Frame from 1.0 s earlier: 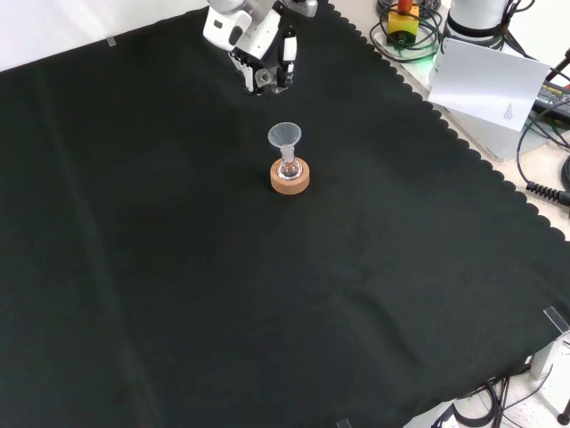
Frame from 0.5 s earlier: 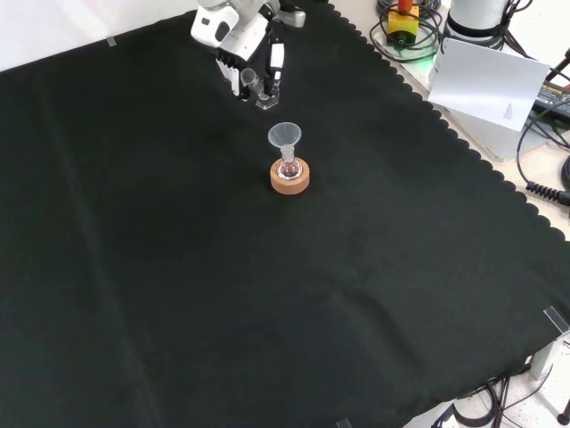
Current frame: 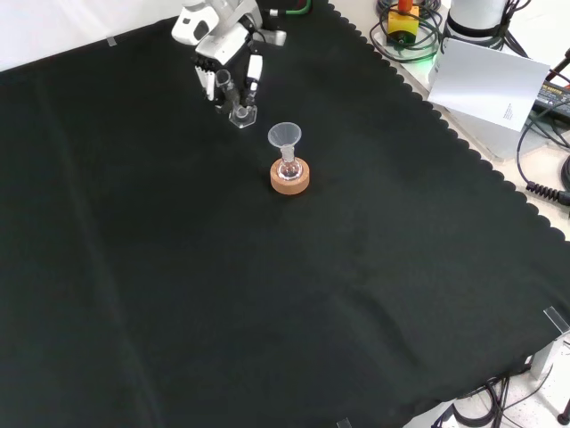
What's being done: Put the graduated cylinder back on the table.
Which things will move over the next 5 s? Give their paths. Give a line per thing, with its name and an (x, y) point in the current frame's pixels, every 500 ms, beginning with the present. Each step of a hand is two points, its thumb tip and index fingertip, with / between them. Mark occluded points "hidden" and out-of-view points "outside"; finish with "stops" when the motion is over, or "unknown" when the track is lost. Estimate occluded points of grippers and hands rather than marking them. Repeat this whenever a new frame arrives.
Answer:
clear glass graduated cylinder: (233, 98) (213, 108) (207, 113) (202, 118) (200, 121) (202, 121) (200, 122) (197, 122) (193, 123) stops
white five-fingered robot hand: (243, 107)/(220, 110) (222, 117)/(199, 121) (217, 122)/(194, 126) (212, 128)/(189, 130) (211, 131)/(189, 134) (212, 131)/(190, 135) (211, 131)/(185, 134) (208, 131)/(180, 135) (207, 131)/(174, 137) (209, 126)/(162, 131) (209, 113)/(151, 114)

